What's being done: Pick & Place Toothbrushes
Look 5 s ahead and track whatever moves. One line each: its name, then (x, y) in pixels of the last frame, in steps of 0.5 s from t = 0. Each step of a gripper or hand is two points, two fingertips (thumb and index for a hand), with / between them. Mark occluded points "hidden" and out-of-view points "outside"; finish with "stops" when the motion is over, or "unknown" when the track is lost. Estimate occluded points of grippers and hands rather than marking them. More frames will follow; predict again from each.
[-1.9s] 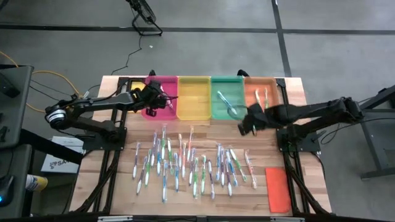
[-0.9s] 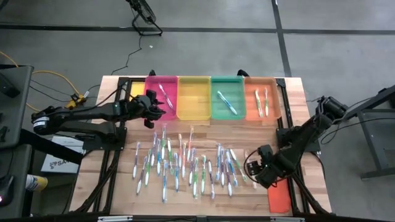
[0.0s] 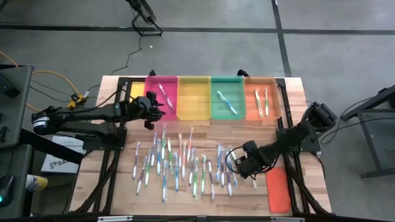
orange toothbrush: (251, 170) (252, 168) (252, 167) hidden hidden (201, 102) (199, 103) (199, 103) (198, 103) stops
robot's left gripper: (164, 104)/(163, 111) (164, 104)/(163, 111) (167, 106)/(167, 113) (179, 107)/(179, 114) (189, 104)/(189, 112) (192, 102)/(192, 110) (196, 100)/(197, 108) (198, 100)/(198, 108) (198, 100)/(199, 108) (198, 104)/(198, 105) (198, 105)/(198, 105)
robot's right gripper: (246, 160)/(253, 157) (247, 158)/(250, 157) (244, 149)/(245, 149) (219, 117)/(219, 117) (204, 99)/(204, 99) (197, 98)/(197, 97) (196, 99)/(196, 98) (195, 99)/(195, 99) (193, 101)/(193, 100) (193, 100)/(193, 100) (192, 105)/(194, 96)

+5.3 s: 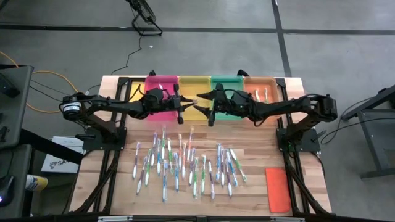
orange toothbrush: (194, 102) (190, 94) (188, 93) (189, 94) (189, 95) (189, 99) (191, 96) (191, 98) stops
hand on the left: outside outside outside outside outside (167, 219)/(154, 209) (172, 211)/(160, 204) (171, 211)/(158, 205) (169, 212)/(155, 208) (162, 219)/(147, 216) outside
robot's left gripper: (197, 101)/(197, 101) (191, 92)/(191, 92) (191, 93)/(191, 93) (191, 93)/(191, 93) (192, 93)/(191, 94) (191, 94)/(190, 94) (193, 90)/(193, 91) (193, 89)/(190, 91) (194, 88)/(189, 90) (190, 86)/(188, 87) (182, 95)/(182, 95)
robot's right gripper: (195, 105)/(198, 95) (200, 101)/(205, 92) (200, 104)/(205, 95) (200, 106)/(205, 98) (200, 108)/(205, 99) (200, 109)/(204, 100) (199, 109)/(204, 100) (199, 110)/(204, 101) (202, 110)/(207, 102) (205, 114)/(209, 104) (206, 118)/(211, 109)

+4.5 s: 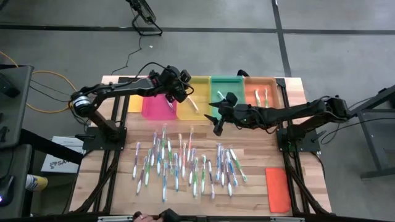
green toothbrush: (238, 165) (238, 165) (238, 165) (238, 165) (238, 165) (238, 165) (238, 165) (239, 165) (240, 164) (247, 154) (252, 131)
robot's left gripper: (190, 86)/(188, 87) (182, 95)/(182, 95) (177, 103)/(177, 103) (170, 119)/(170, 119) (163, 129)/(163, 129) (161, 139)/(161, 139) (161, 139)/(161, 139) (161, 139)/(161, 139) (161, 139)/(161, 139) (161, 129)/(161, 129) (160, 124)/(160, 124)
robot's right gripper: (205, 114)/(209, 104) (206, 118)/(211, 109) (208, 121)/(213, 111) (212, 132)/(217, 123) (219, 144)/(225, 137) (232, 157)/(239, 153) (237, 164)/(246, 160) (239, 169)/(247, 165) (246, 166)/(249, 164) (249, 155)/(249, 155) (259, 131)/(259, 131)

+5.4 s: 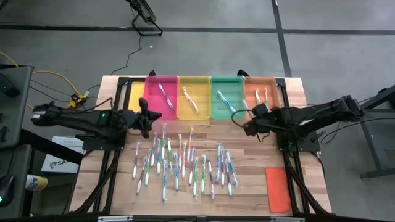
green toothbrush: (252, 115) (257, 105) (259, 98) (258, 101) (256, 103) stops
robot's left gripper: (162, 113)/(162, 114) (168, 99)/(168, 104) (169, 98)/(169, 103) (169, 99)/(169, 104) (168, 100)/(168, 105) (169, 101)/(169, 107) (169, 102)/(169, 107) (169, 104)/(169, 109) stops
robot's right gripper: (254, 117)/(254, 117) (261, 106)/(261, 106) (265, 98)/(265, 98) (262, 100)/(262, 100) (259, 100)/(262, 99) (252, 107)/(259, 105) (247, 125)/(253, 122) (239, 152)/(244, 149) (232, 170)/(238, 168) stops

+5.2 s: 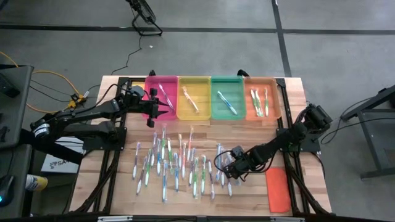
blue toothbrush: (234, 168) (243, 154) (235, 118) (234, 109) (233, 101) (232, 95) (231, 97) stops
robot's right gripper: (234, 169)/(236, 169) (241, 154)/(241, 154) (236, 120)/(236, 119) (234, 96)/(234, 96) (231, 95)/(231, 95) (230, 96)/(234, 94) (233, 108)/(239, 105) (235, 141)/(241, 138) (228, 168)/(234, 165) (224, 175)/(231, 173) (228, 176)/(233, 174)

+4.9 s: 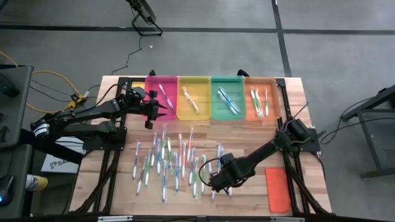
purple toothbrush: (228, 178) (228, 178) (228, 178) (228, 178) (230, 164) (231, 141) (223, 114) (208, 101) (195, 101) (191, 102) (188, 101)
robot's left gripper: (167, 108)/(167, 113) (167, 108)/(166, 114) (167, 109)/(166, 114) (167, 109)/(166, 115) (167, 110)/(166, 115) (169, 108)/(168, 113) (176, 105)/(175, 110) (184, 99)/(184, 105) (189, 95)/(189, 104) stops
robot's right gripper: (228, 176)/(235, 174) (227, 178)/(232, 176) (228, 180)/(233, 179) (231, 181)/(233, 180) (237, 172)/(238, 172) (234, 140)/(235, 139) (225, 114)/(225, 114) (208, 102)/(208, 101) (194, 104)/(194, 104) (189, 104)/(190, 104) (188, 104)/(188, 103)

